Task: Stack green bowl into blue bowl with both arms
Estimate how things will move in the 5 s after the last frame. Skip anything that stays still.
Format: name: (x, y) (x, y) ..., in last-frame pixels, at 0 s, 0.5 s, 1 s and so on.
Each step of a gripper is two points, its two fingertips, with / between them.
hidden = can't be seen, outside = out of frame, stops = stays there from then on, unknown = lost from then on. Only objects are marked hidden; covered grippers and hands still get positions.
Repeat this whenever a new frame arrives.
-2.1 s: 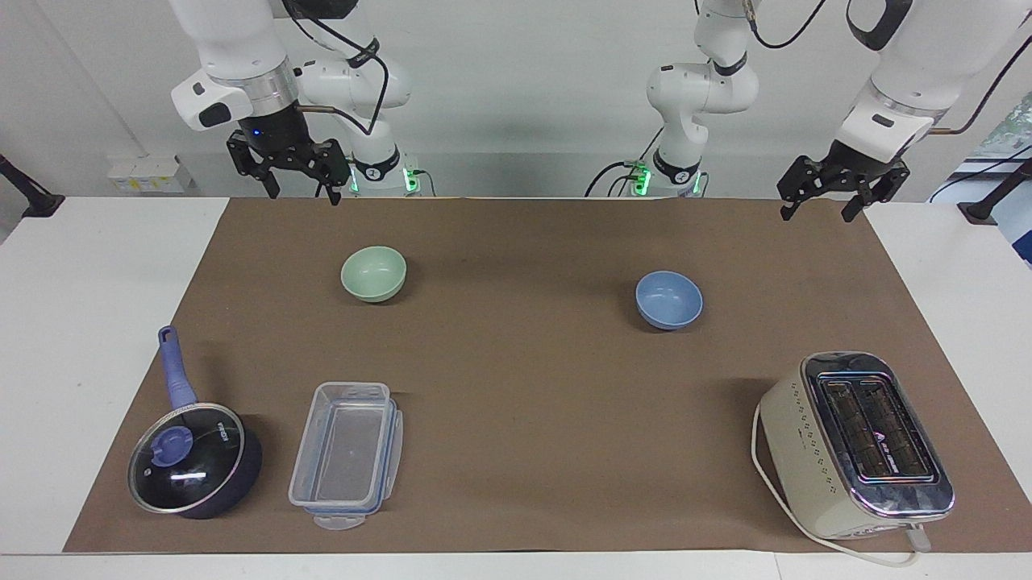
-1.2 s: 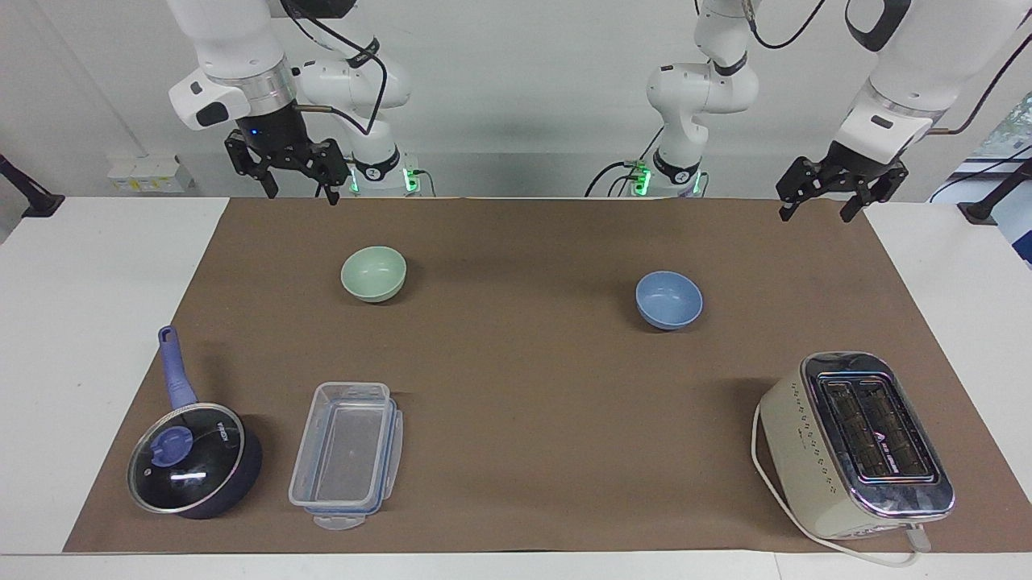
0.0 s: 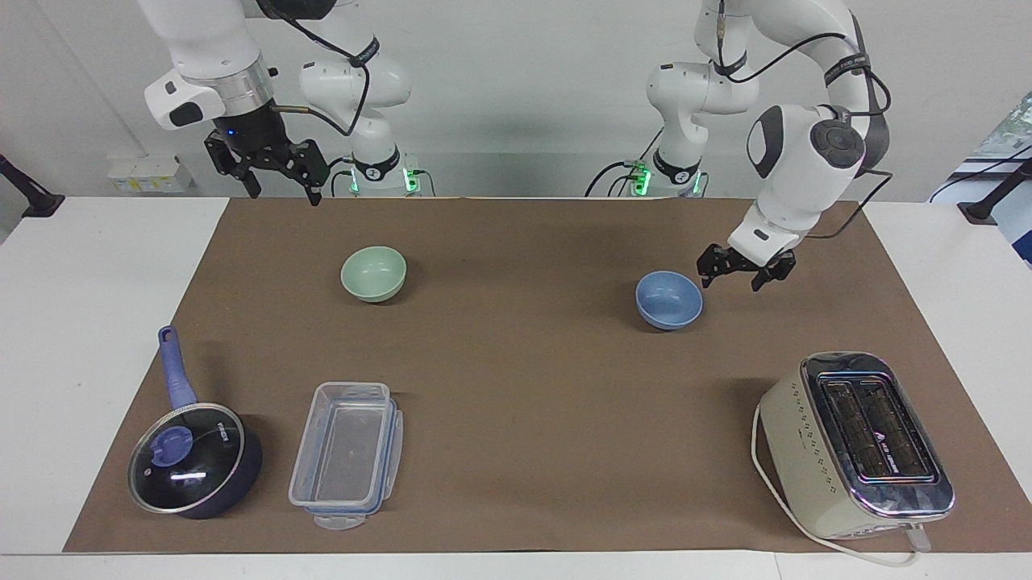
blue bowl: (669, 300) (669, 300) (669, 300) (647, 296) (619, 280) (552, 261) (536, 260) stops
robot's left gripper: (709, 284)/(755, 286) (681, 301)/(722, 303) (668, 306)/(690, 308) (677, 302)/(679, 303) (645, 290)/(648, 290) (572, 267)/(574, 268) (557, 270)/(562, 271) (554, 264)/(592, 267) (602, 256)/(648, 258) (712, 260)/(762, 264) (795, 257)/(848, 259)
robot's right gripper: (258, 194)/(315, 201) (262, 194)/(319, 201) (262, 193)/(319, 200) (262, 193)/(319, 200) (262, 193)/(319, 200) (262, 193)/(319, 200) (262, 193)/(319, 200) (262, 193)/(319, 200) (262, 194)/(318, 201) (264, 199)/(320, 205) (288, 225)/(339, 230)

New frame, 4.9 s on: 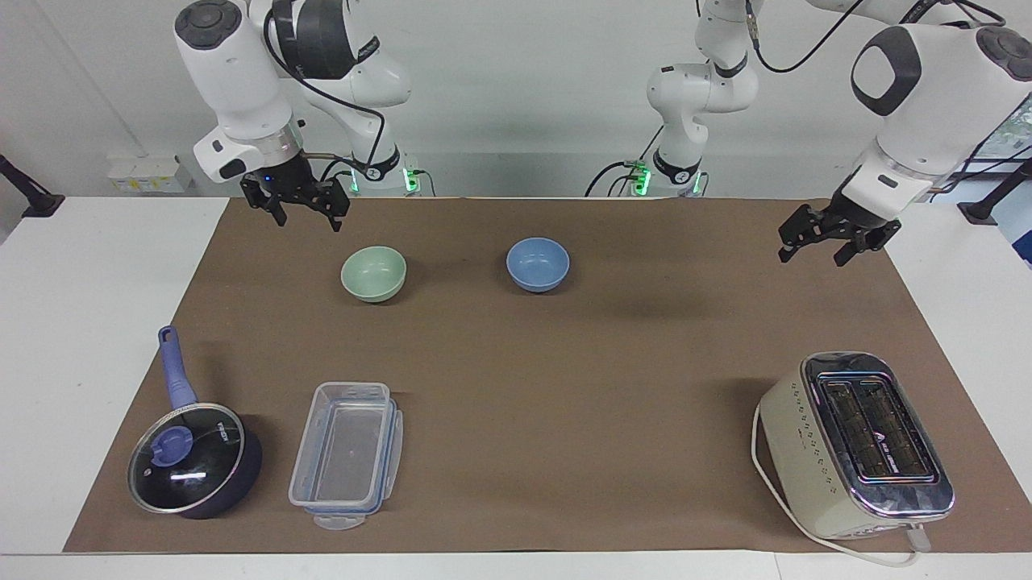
green bowl: (374, 274) (374, 274) (374, 274) (374, 274) (374, 274) (374, 274) (382, 271) (449, 245) (503, 233) (522, 235) (532, 243)
robot's left gripper: (789, 257)/(841, 260) (799, 240)/(854, 241) (791, 215)/(844, 216) stops
robot's right gripper: (284, 222)/(336, 227) (309, 248)/(354, 251) (323, 264)/(365, 267) (322, 271)/(360, 273) (332, 273)/(355, 274) (343, 274)/(352, 275) (360, 265)/(362, 265) (418, 244)/(420, 244) (472, 234)/(474, 234) (496, 240)/(498, 240) (501, 247)/(503, 247)

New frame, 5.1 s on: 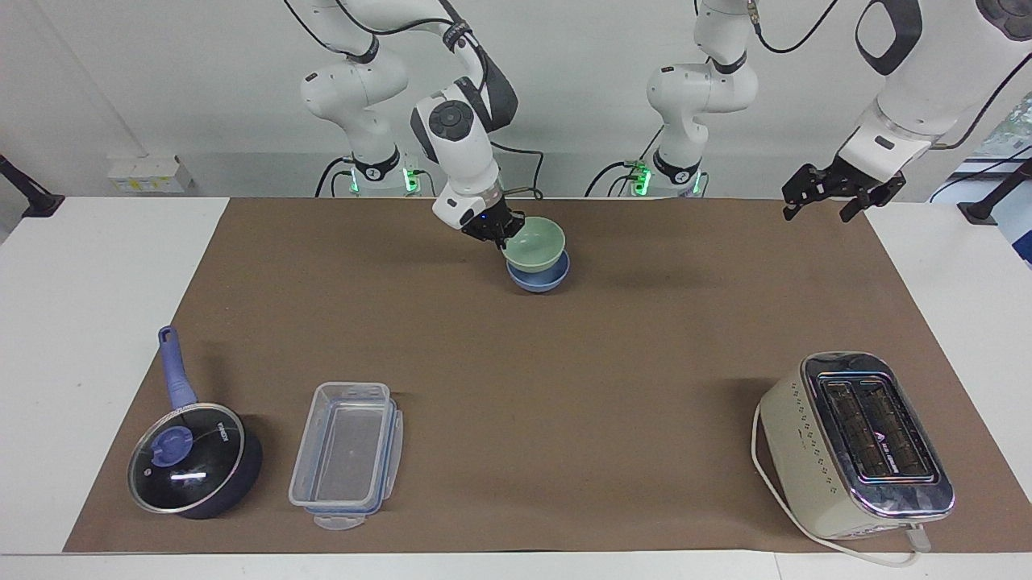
robot's right gripper: (502, 249)/(503, 249) (503, 255)/(504, 255) (506, 253)/(508, 253) (508, 255)/(509, 255) (509, 260)/(511, 259) (509, 260)/(511, 260) (509, 260)/(511, 260) (508, 258)/(510, 258) (500, 257)/(516, 255) (450, 252)/(490, 249) (337, 253)/(385, 252)

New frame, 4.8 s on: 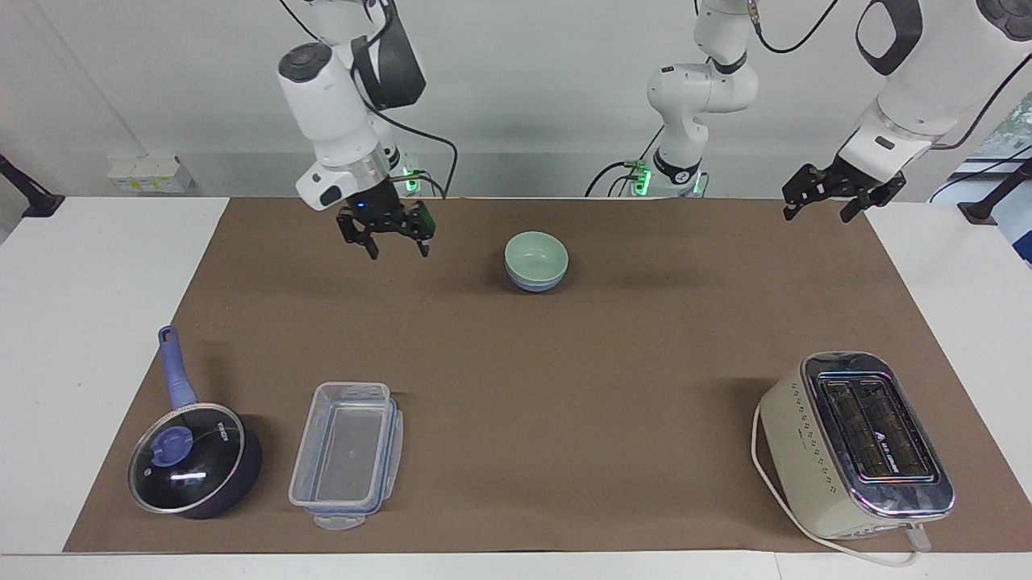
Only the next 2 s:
robot's right gripper: (377, 256)/(424, 254) (281, 223)/(335, 227) (247, 199)/(306, 207) stops

